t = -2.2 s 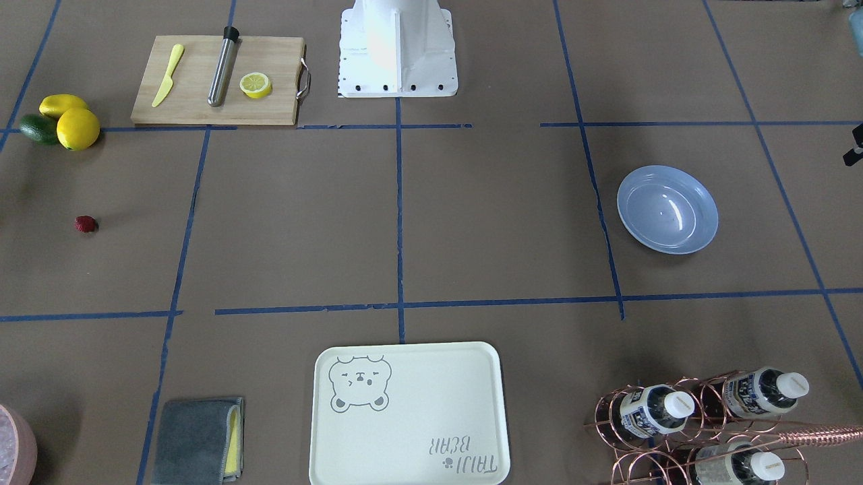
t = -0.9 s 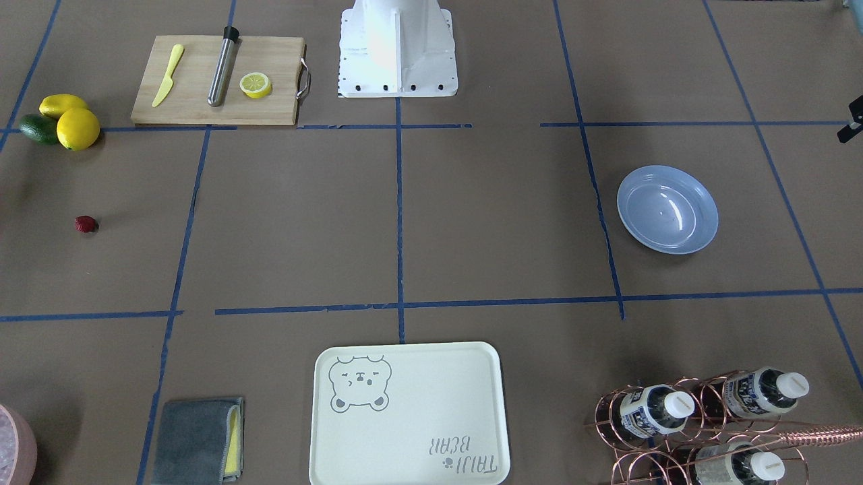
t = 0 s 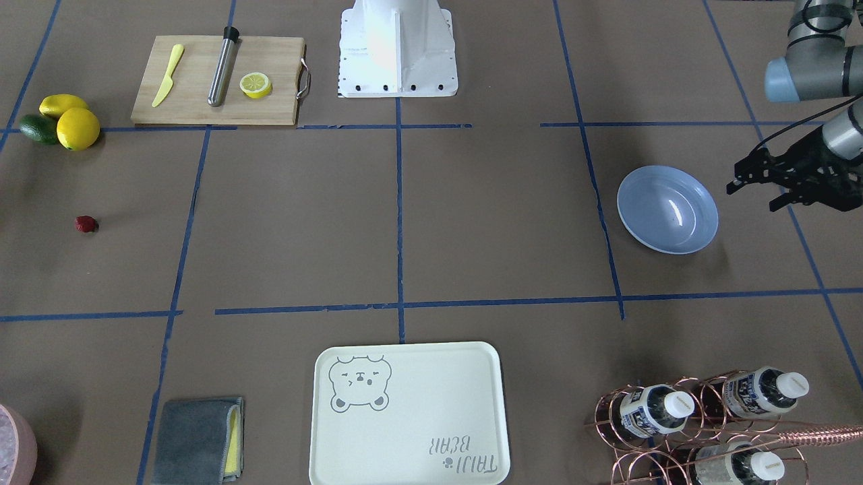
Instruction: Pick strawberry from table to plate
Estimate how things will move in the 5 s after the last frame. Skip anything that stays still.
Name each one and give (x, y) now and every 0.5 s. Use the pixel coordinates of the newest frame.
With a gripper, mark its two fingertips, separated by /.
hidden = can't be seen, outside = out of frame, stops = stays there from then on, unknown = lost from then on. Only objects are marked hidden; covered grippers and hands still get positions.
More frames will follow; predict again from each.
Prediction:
light blue plate: (667, 209) (654, 207) (640, 205) (610, 203) (522, 202) (434, 200) (388, 200) (396, 203) stops
robot's left gripper: (771, 206)/(731, 190) (725, 218)/(688, 206) (699, 215)/(687, 210) (668, 214)/(666, 213) (534, 205)/(532, 205) (439, 195)/(437, 195) (436, 196)/(434, 196) (446, 197)/(444, 197) (453, 193)/(429, 191) stops
robot's right gripper: outside outside outside outside outside outside outside outside (7, 160)/outside (66, 196)/(15, 205) (99, 209)/(51, 215)

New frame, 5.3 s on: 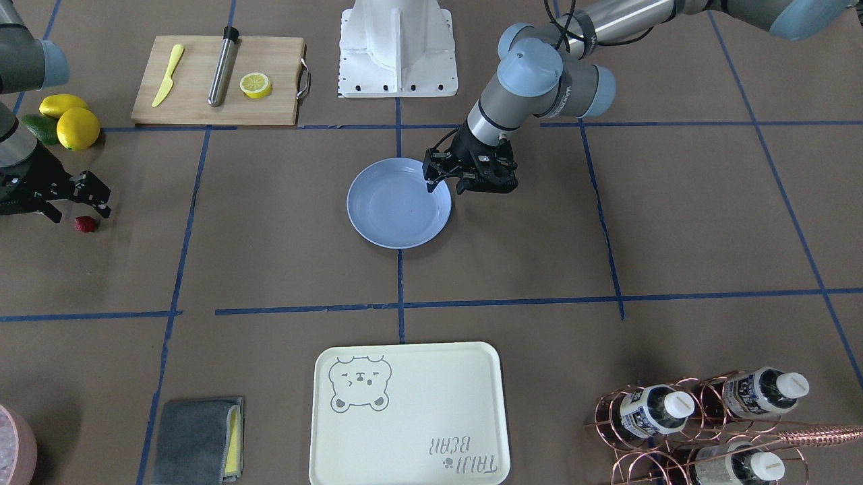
small red strawberry: (86, 224) (98, 218) (110, 212) (180, 201) (301, 186) (390, 183) (409, 196) (406, 200) stops
robot's left gripper: (455, 191)/(428, 189) (456, 191)/(428, 189) (456, 191)/(428, 188) (478, 197)/(452, 195) (540, 194)/(512, 188) (566, 189)/(534, 183) (574, 191)/(531, 186) (573, 191)/(530, 186) (577, 193)/(534, 188) (583, 193)/(541, 189) (667, 203)/(620, 196)
robot's right gripper: (104, 215)/(57, 220) (105, 222)/(68, 226) (105, 221)/(87, 223) (187, 203)/(172, 206) (338, 186)/(322, 186) (410, 190)/(395, 187) (416, 205)/(401, 201) (410, 209)/(395, 205) (413, 209)/(388, 203) (416, 198)/(373, 187) (323, 169)/(274, 162)

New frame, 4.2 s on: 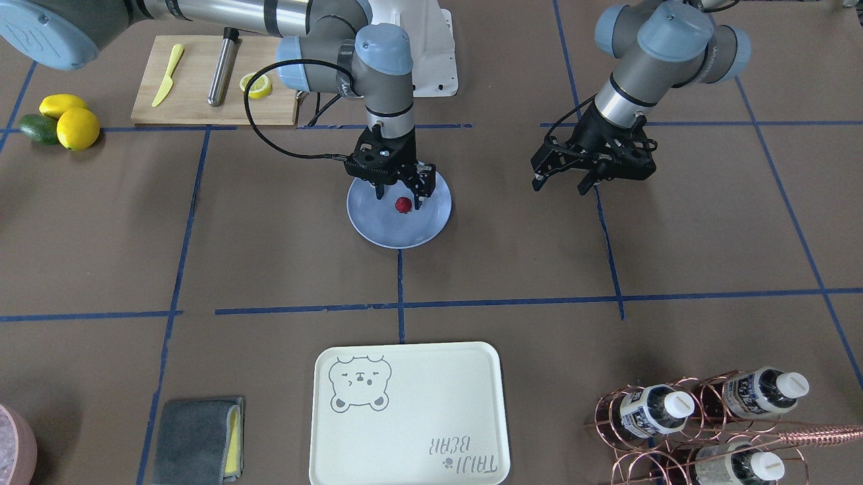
robot's left gripper: (577, 193)/(535, 188) (595, 195)/(553, 191) (722, 204)/(671, 195) outside/(816, 176) outside outside outside outside outside stops
robot's right gripper: (416, 208)/(384, 200) (400, 186)/(355, 176) (274, 167)/(222, 161) (92, 158)/(29, 158) outside outside outside outside outside outside outside

